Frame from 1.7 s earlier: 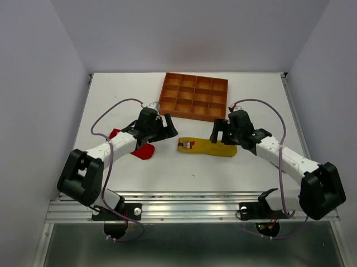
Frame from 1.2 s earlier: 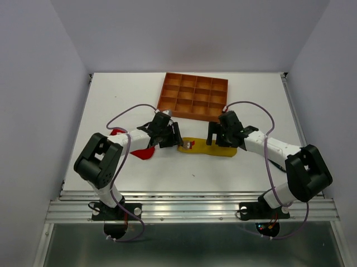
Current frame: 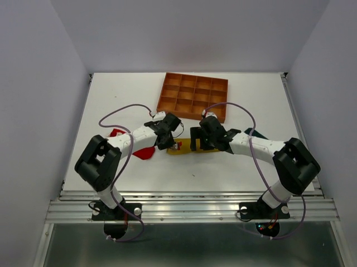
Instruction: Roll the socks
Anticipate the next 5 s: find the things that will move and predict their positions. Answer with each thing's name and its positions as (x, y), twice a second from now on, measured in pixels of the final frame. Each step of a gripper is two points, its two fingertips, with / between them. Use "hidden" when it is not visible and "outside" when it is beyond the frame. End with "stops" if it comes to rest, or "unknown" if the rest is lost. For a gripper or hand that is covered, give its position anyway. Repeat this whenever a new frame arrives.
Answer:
yellow sock: (196, 146) (196, 149) (193, 150) (187, 148) (184, 147) (180, 145) stops
robot's left gripper: (168, 146)/(168, 146) (172, 149)/(172, 149) (171, 162)/(171, 162) (167, 169)/(184, 161) (154, 163)/(170, 153) (143, 152)/(159, 142) (143, 153)/(158, 144) (144, 158)/(159, 150) (149, 167)/(163, 160) (156, 165)/(168, 159) (161, 164)/(170, 160)
robot's right gripper: (192, 146)/(209, 144) (194, 144)/(211, 146) (190, 144)/(207, 145) (179, 137)/(195, 133) (174, 135)/(188, 126) (177, 180)/(184, 164) (180, 173)/(183, 165) (179, 171)/(179, 170) (175, 170)/(176, 170) (175, 170)/(175, 170) (176, 167)/(176, 167)

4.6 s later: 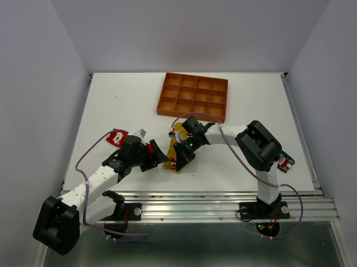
yellow sock: (177, 146) (179, 144) (179, 144) (179, 143) (178, 139) (178, 138) (178, 137) (178, 137) (178, 137) (177, 140) (177, 143)
robot's left gripper: (157, 164)/(168, 159) (162, 164)/(170, 160) (167, 159)/(170, 158) (171, 159)/(171, 159) (167, 159)/(167, 159) (166, 153)/(166, 153) (168, 148)/(168, 148) (168, 150)/(168, 150) (168, 150)/(168, 150) (168, 150)/(170, 148) (154, 157)/(165, 144)
robot's right gripper: (176, 170)/(176, 170) (176, 166)/(176, 166) (175, 166)/(176, 166) (175, 165)/(176, 165) (176, 158)/(182, 154) (172, 168)/(177, 161) (168, 164)/(173, 157) (168, 162)/(173, 155) (168, 161)/(173, 154) (172, 158)/(176, 152) (169, 160)/(170, 158)

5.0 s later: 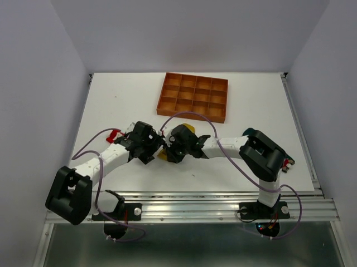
yellow sock: (177, 143) (178, 146) (178, 149) (179, 149) stops
robot's left gripper: (154, 157)/(165, 144) (149, 162)/(159, 150) (157, 163)/(166, 154) (160, 165)/(167, 157) (165, 162)/(169, 158) (168, 158)/(168, 158) (168, 160)/(168, 160) (170, 162)/(170, 162) (170, 162)/(170, 162) (170, 162)/(170, 162) (164, 165)/(170, 159)
robot's right gripper: (169, 160)/(170, 158) (169, 164)/(170, 163) (170, 166)/(171, 166) (171, 166)/(172, 166) (171, 166)/(172, 166) (171, 164)/(176, 162) (181, 164)/(187, 158) (170, 173)/(174, 162) (172, 170)/(176, 161) (173, 171)/(176, 163) (172, 169)/(174, 168)

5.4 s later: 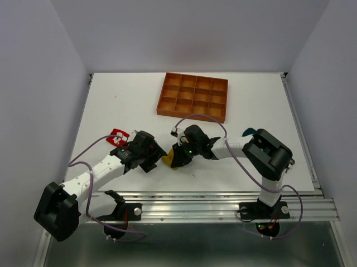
yellow sock: (180, 151) (182, 152) (183, 152) (188, 152) (192, 152) (191, 153) (190, 153) (190, 152) (189, 152) (184, 152) (182, 155)
robot's left gripper: (156, 165)/(166, 154) (158, 166)/(167, 157) (163, 165)/(170, 159) (170, 162)/(172, 159) (175, 158)/(177, 157) (173, 159)/(175, 158) (172, 162)/(173, 160) (172, 162)/(173, 161) (172, 162)/(173, 161) (166, 164)/(169, 161) (158, 164)/(168, 154)
robot's right gripper: (171, 167)/(172, 166) (171, 167)/(172, 167) (173, 166)/(174, 167) (174, 166)/(175, 166) (175, 163)/(180, 163) (182, 160)/(190, 157) (173, 166)/(179, 159) (172, 170)/(179, 163) (173, 171)/(179, 164) (174, 167)/(175, 165) (170, 169)/(171, 168)

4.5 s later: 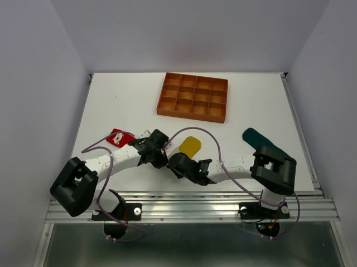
robot's left gripper: (166, 164)/(169, 161) (158, 164)/(168, 154) (156, 164)/(169, 154) (160, 166)/(170, 159) (164, 167)/(171, 162) (169, 164)/(172, 162) stops
robot's right gripper: (174, 167)/(175, 165) (170, 169)/(171, 168) (171, 168)/(172, 168) (173, 167)/(174, 167) (174, 167)/(175, 167) (174, 167)/(175, 167) (174, 165)/(180, 164) (174, 167)/(181, 161) (170, 172)/(177, 163) (169, 176)/(176, 166) (170, 173)/(176, 163)

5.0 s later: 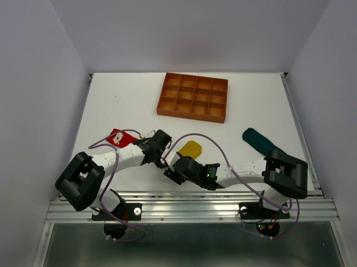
yellow sock: (184, 156) (183, 156) (184, 157) (185, 158) (187, 159) (189, 159) (191, 160) (191, 160) (188, 159) (183, 156) (184, 156)
robot's left gripper: (170, 164)/(172, 163) (170, 164)/(172, 163) (168, 165)/(172, 162) (159, 159)/(169, 150) (159, 160)/(169, 153) (171, 165)/(179, 161) (179, 162)/(182, 161) (177, 161)/(179, 160) (172, 160)/(175, 159) stops
robot's right gripper: (170, 173)/(176, 163) (171, 171)/(175, 164) (173, 168)/(174, 167) (173, 165)/(174, 164) (179, 167)/(180, 167) (181, 165)/(182, 165) (183, 164)/(184, 164) (178, 164)/(185, 163) (190, 161)/(193, 161) (189, 154)/(191, 153) (186, 156)/(190, 155)

